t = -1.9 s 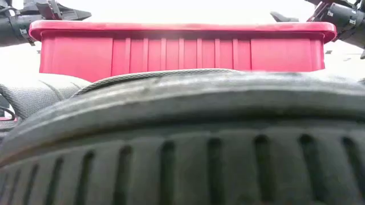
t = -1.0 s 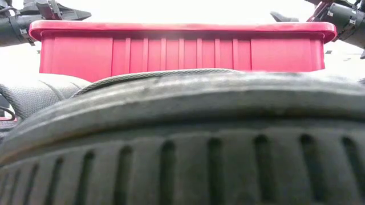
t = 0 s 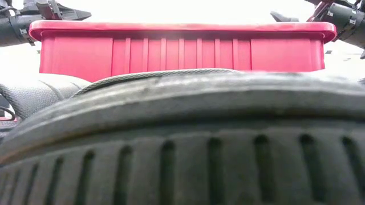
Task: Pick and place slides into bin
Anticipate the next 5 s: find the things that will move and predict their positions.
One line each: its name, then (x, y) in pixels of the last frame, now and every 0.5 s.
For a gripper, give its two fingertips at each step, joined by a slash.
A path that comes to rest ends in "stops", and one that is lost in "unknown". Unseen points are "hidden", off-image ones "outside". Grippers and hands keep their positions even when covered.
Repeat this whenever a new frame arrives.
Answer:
right gripper: (271, 13)/(277, 19) (271, 13)/(277, 19) (271, 13)/(277, 19) (271, 13)/(277, 19) (271, 13)/(277, 19) (271, 13)/(277, 19) (271, 13)/(277, 19) (271, 13)/(277, 19) (271, 12)/(277, 18) (273, 8)/(278, 14) (277, 3)/(281, 8)

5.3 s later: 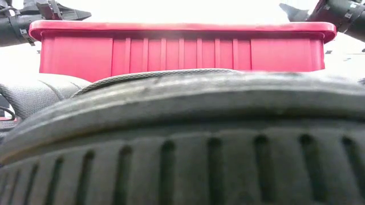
left gripper: (91, 14)/(86, 17) (89, 10)/(89, 19) (90, 5)/(90, 14) (92, 2)/(90, 4) outside outside outside outside outside (0, 66)/(28, 61) (0, 85)/(16, 80)

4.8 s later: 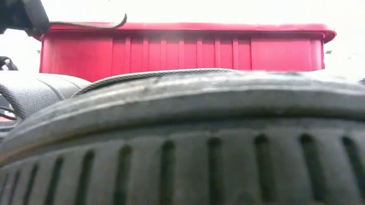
gray slide sandal: hidden hidden hidden hidden hidden hidden hidden (91, 1) (103, 6) (113, 33) hidden
left gripper: (0, 85)/(16, 80) outside outside outside outside outside outside outside outside (108, 20)/(117, 18) (117, 44)/(125, 44)

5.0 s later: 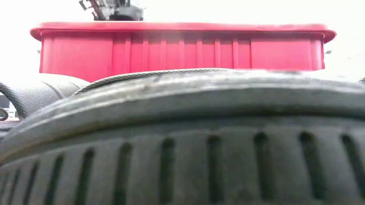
left gripper: (117, 44)/(125, 44) (103, 65)/(113, 65) (106, 83)/(114, 83) (103, 84)/(115, 84) (98, 84)/(121, 84) (94, 84)/(124, 84) (93, 83)/(125, 83) (96, 68)/(127, 68) (103, 47)/(132, 47) outside outside

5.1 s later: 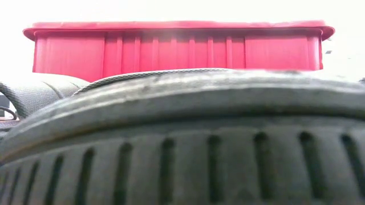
gray slide sandal: (41, 108) (41, 108) (41, 108) (41, 108) (41, 108) (41, 108) (39, 107) (37, 100) (41, 66) hidden hidden
left gripper: outside outside (90, 4)/(104, 0) (57, 32)/(96, 37) (25, 59)/(78, 65) (24, 79)/(79, 85) (30, 83)/(80, 89) (39, 76)/(78, 87) (41, 38)/(74, 48) outside outside

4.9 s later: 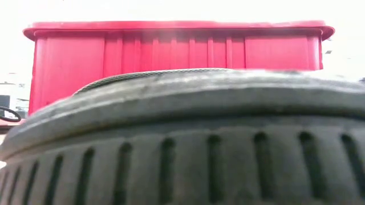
red plastic bin: (178, 73) (178, 73) (178, 73) (178, 73) (176, 73) (175, 73) (174, 73) (173, 73) (173, 73) (171, 74) (167, 74)
gray slide sandal: hidden hidden (90, 2) (79, 11) hidden hidden hidden hidden hidden hidden hidden
left gripper: outside outside outside outside outside (98, 63)/(107, 63) (97, 65)/(106, 65) (96, 67)/(106, 67) (93, 68)/(109, 68) (88, 70)/(110, 70) (83, 72)/(111, 72)

